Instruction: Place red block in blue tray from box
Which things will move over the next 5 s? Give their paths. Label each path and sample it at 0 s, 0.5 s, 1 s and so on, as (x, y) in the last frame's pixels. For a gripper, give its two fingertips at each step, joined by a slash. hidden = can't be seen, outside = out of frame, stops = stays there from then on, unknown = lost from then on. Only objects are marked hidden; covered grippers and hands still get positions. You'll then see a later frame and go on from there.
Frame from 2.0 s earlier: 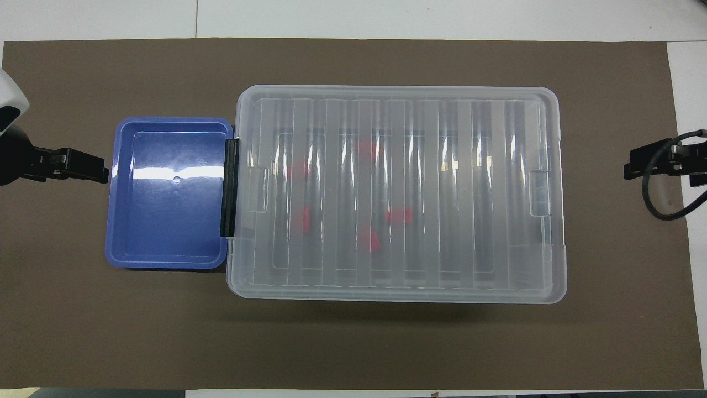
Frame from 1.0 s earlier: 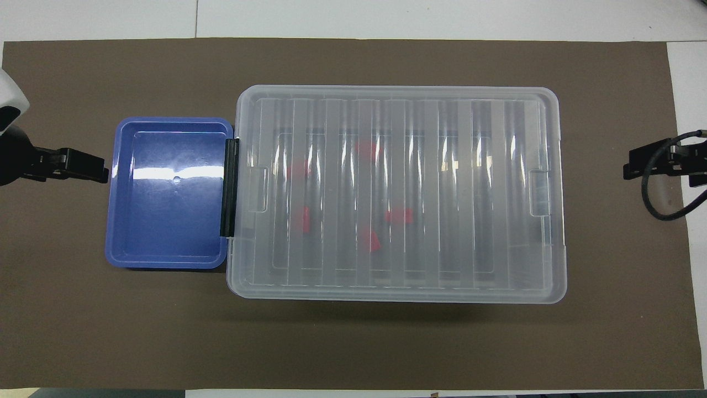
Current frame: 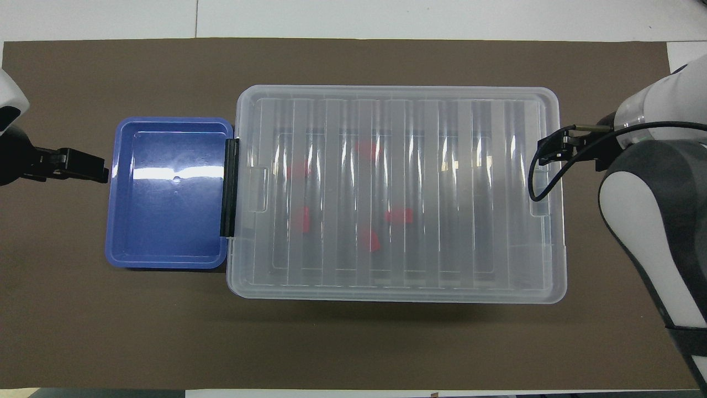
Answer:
clear plastic box lid: (398, 193) (398, 193) (403, 193) (430, 194) (472, 195) (501, 196) (517, 197) stops
robot's left gripper: (98, 173)/(40, 173) (98, 173)/(40, 173) (98, 173)/(40, 173) (99, 173)/(40, 173) (117, 178)/(59, 175) (208, 187)/(155, 180) (286, 205)/(236, 205) (315, 209)/(271, 208) (322, 220)/(281, 219) (325, 231)/(287, 229) (317, 223)/(299, 225)
robot's right gripper: (596, 164)/(544, 159) (579, 180)/(531, 175) (590, 190)/(544, 186) (628, 188)/(582, 188) (667, 186)/(620, 190) (699, 187)/(652, 193) outside/(667, 196) outside/(671, 187) outside/(694, 188) outside/(681, 207) outside/(665, 206)

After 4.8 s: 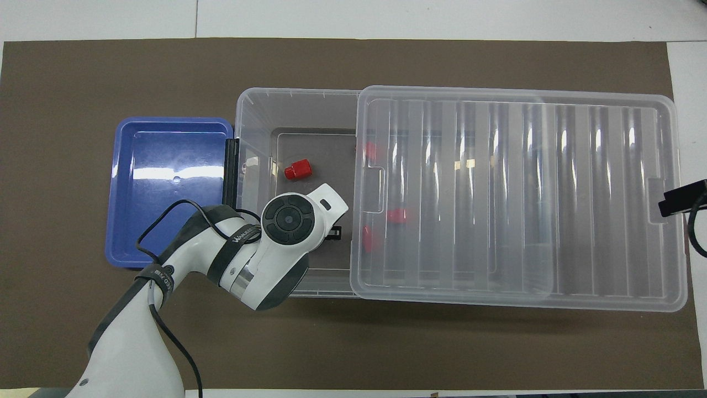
clear plastic box lid: (517, 197) (517, 197) (517, 197) (517, 197) (517, 197) (517, 197) (517, 197) (506, 196) (479, 195) (450, 193) (427, 192)
red block: hidden hidden hidden (188, 189) (165, 177) (176, 178) stops
robot's left gripper: (325, 230)/(292, 229) (307, 220)/(293, 221) (270, 226)/(253, 228) (191, 202)/(173, 204) (166, 189)/(151, 190) (183, 188)/(169, 189) (174, 178)/(130, 178) (135, 165)/(80, 167) (90, 167)/(31, 169) (74, 169)/(14, 171) (75, 169)/(15, 171)
robot's right gripper: outside/(667, 208) outside/(665, 205) outside/(665, 205) outside/(665, 205) outside/(673, 195) outside (697, 187)/(696, 187) (672, 181)/(672, 181) (640, 178)/(640, 178) (609, 175)/(609, 175) (587, 175)/(587, 175)

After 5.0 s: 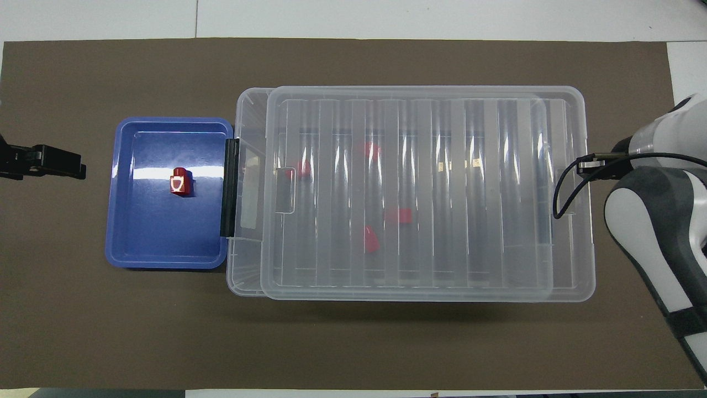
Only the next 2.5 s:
clear plastic box lid: (428, 192) (415, 192) (402, 193) stops
robot's right gripper: (588, 175)/(588, 175) (578, 175)/(577, 175) (564, 176)/(563, 176) (561, 177)/(561, 177) (604, 179)/(603, 179) (667, 196)/(655, 195)

